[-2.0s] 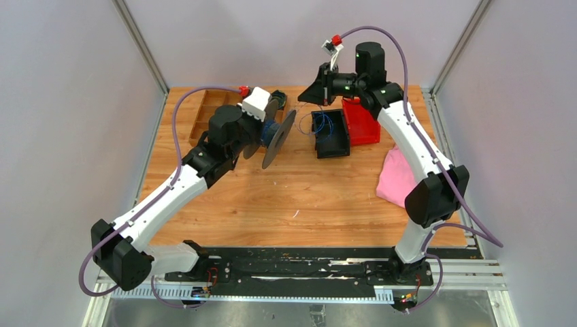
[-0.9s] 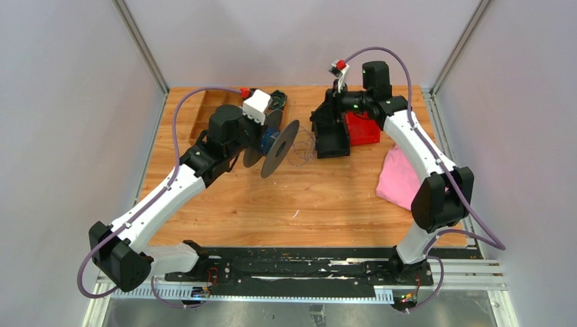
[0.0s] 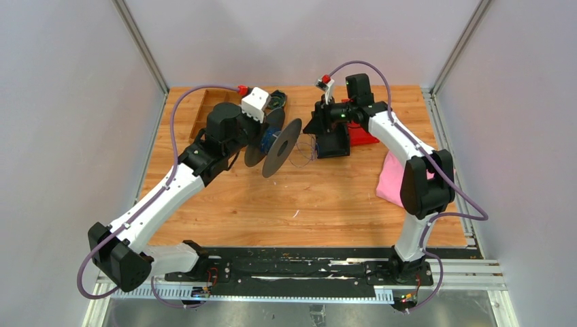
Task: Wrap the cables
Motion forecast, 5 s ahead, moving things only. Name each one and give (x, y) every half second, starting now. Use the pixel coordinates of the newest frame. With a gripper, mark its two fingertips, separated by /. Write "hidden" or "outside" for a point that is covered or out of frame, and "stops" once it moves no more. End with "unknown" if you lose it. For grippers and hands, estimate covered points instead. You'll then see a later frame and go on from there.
black cable spool: (272, 143) (274, 144) (272, 142) (267, 137) (262, 130) (259, 128) (262, 127) (267, 129) stops
thin blue cable: (304, 148) (306, 151) (305, 162) (309, 172) (315, 182) (311, 170) (299, 132) (293, 138) (291, 141) (289, 146) (280, 164)
robot's left gripper: (268, 123)/(269, 123) (270, 123)/(270, 123) (267, 122)/(268, 122) (260, 118)/(260, 118) (251, 112)/(251, 112) (247, 110)/(247, 110) (251, 109)/(251, 109) (255, 110)/(256, 110) (258, 110)/(258, 111) (258, 109)/(258, 109) (253, 108)/(253, 108)
robot's right gripper: (303, 131)/(307, 127) (299, 133)/(302, 129) (297, 143)/(299, 140) (298, 160)/(300, 158) (311, 176)/(312, 173) (322, 186)/(327, 174) (308, 157)/(314, 146) (297, 149)/(304, 138) (296, 140)/(303, 128) (295, 139)/(298, 131) (295, 145)/(295, 145)

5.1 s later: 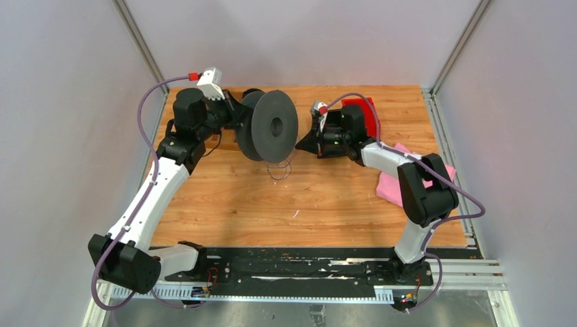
black cable spool: (267, 126) (255, 128) (249, 131) (247, 127) (251, 126) (256, 128) (260, 130) (259, 134) (260, 130) (268, 122) (273, 123)
thin blue cable: (279, 166) (264, 181) (274, 189) (278, 191) (263, 180) (261, 172) (267, 156) (246, 164) (241, 174) (289, 167) (287, 174)
robot's left gripper: (252, 109)/(252, 109) (239, 112)/(239, 112) (232, 115)/(232, 115) (232, 112)/(232, 112) (239, 110)/(239, 110) (246, 110)/(247, 111) (250, 111)/(250, 111) (250, 117)/(250, 117) (252, 112)/(252, 112) (258, 100)/(258, 100) (263, 103)/(263, 104)
robot's right gripper: (295, 147)/(295, 146) (276, 167)/(276, 166) (264, 176)/(264, 176) (260, 172)/(260, 172) (256, 161)/(256, 160) (258, 147)/(258, 147) (269, 128)/(270, 127) (280, 117)/(281, 117) (307, 129)/(311, 126) (300, 142)/(305, 139) (288, 141)/(292, 139)

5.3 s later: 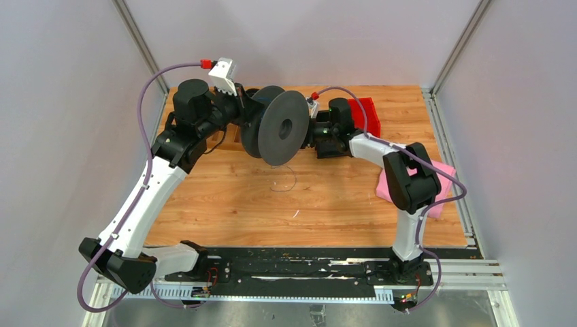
black cable spool: (275, 125) (273, 124) (261, 119) (249, 115) (239, 111) (240, 111) (239, 111) (246, 118) (247, 140) (247, 162) (244, 174)
thin blue cable: (283, 178) (286, 174) (301, 161) (317, 148) (331, 135) (337, 131) (332, 140) (323, 145) (313, 152) (302, 158) (294, 161)
robot's left gripper: (263, 104)/(264, 104) (261, 103)/(261, 103) (241, 98)/(241, 98) (225, 95)/(225, 95) (223, 93)/(223, 93) (222, 93)/(223, 93) (223, 92)/(223, 92) (236, 99)/(237, 99) (251, 127)/(251, 128) (250, 150)/(250, 151) (237, 155)/(237, 155)
robot's right gripper: (283, 146)/(287, 145) (284, 148)/(284, 148) (328, 135)/(328, 134) (355, 145)/(355, 145) (373, 146)/(374, 146) (398, 144)/(399, 143) (379, 148)/(379, 148) (350, 148)/(350, 148) (333, 149)/(333, 148) (316, 154)/(316, 153) (305, 161)/(305, 161)

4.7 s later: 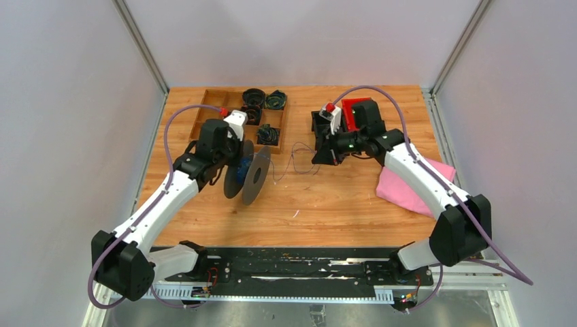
thin blue cable: (297, 162) (292, 160) (291, 160) (291, 161) (291, 161) (291, 162) (291, 162) (290, 163) (290, 158) (289, 152) (288, 151)
robot's left gripper: (243, 153)/(243, 153) (235, 154)/(235, 154) (236, 152)/(236, 152) (235, 151)/(240, 152) (234, 148)/(240, 149) (231, 132)/(240, 134) (226, 138)/(243, 143) (222, 151)/(237, 156) (227, 147)/(239, 152) (263, 134)/(274, 140) (276, 141)/(285, 144)
robot's right gripper: (312, 161)/(312, 161) (307, 160)/(307, 159) (308, 158)/(308, 158) (307, 158)/(307, 158) (307, 159)/(308, 159) (308, 159)/(308, 159) (308, 159)/(308, 159) (308, 160)/(308, 160) (308, 159)/(308, 159) (304, 151)/(304, 150) (303, 149)/(303, 148)

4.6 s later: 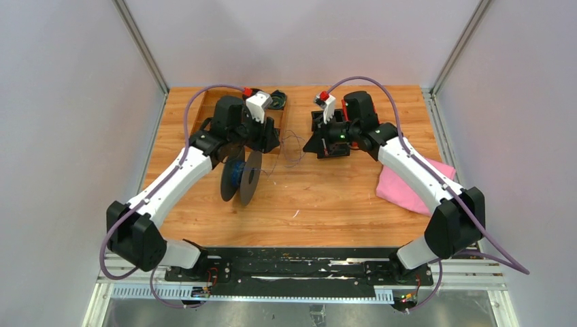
robot's left gripper: (270, 137)/(280, 143) (277, 141)/(286, 145) (282, 139)/(287, 140) (285, 138)/(285, 138) (289, 139)/(289, 139) (291, 134)/(291, 134) (295, 136)/(295, 136) stops
robot's right gripper: (303, 149)/(304, 149) (303, 149)/(303, 148) (302, 147)/(302, 147) (302, 148)/(303, 148) (304, 155)/(308, 152) (315, 158)/(320, 149) (306, 151)/(309, 146) (298, 142)/(302, 136) (297, 136)/(299, 135) stops

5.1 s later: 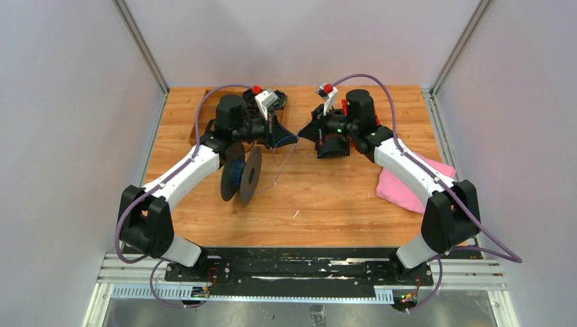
black cable spool: (242, 174) (242, 174) (242, 174) (242, 174) (242, 174) (242, 174) (242, 174) (242, 174) (244, 166) (247, 159) (247, 159)
thin blue cable: (288, 154) (288, 154) (289, 156) (290, 157) (291, 157) (296, 157) (297, 155) (298, 151) (300, 144) (301, 137) (301, 136)
robot's left gripper: (297, 140)/(297, 140) (296, 139)/(296, 139) (297, 140)/(297, 140) (298, 142)/(298, 142) (298, 142)/(298, 142) (297, 140)/(299, 143) (293, 145)/(296, 149) (292, 146)/(292, 146) (282, 141)/(282, 141) (272, 135)/(272, 135) (262, 131)/(262, 131)
robot's right gripper: (298, 134)/(298, 134) (298, 141)/(302, 137) (295, 142)/(299, 136) (295, 147)/(296, 143) (296, 146)/(296, 145) (299, 144)/(299, 143) (302, 143)/(302, 143) (308, 138)/(309, 138) (319, 135)/(319, 135) (324, 131)/(324, 131) (326, 131)/(326, 130)

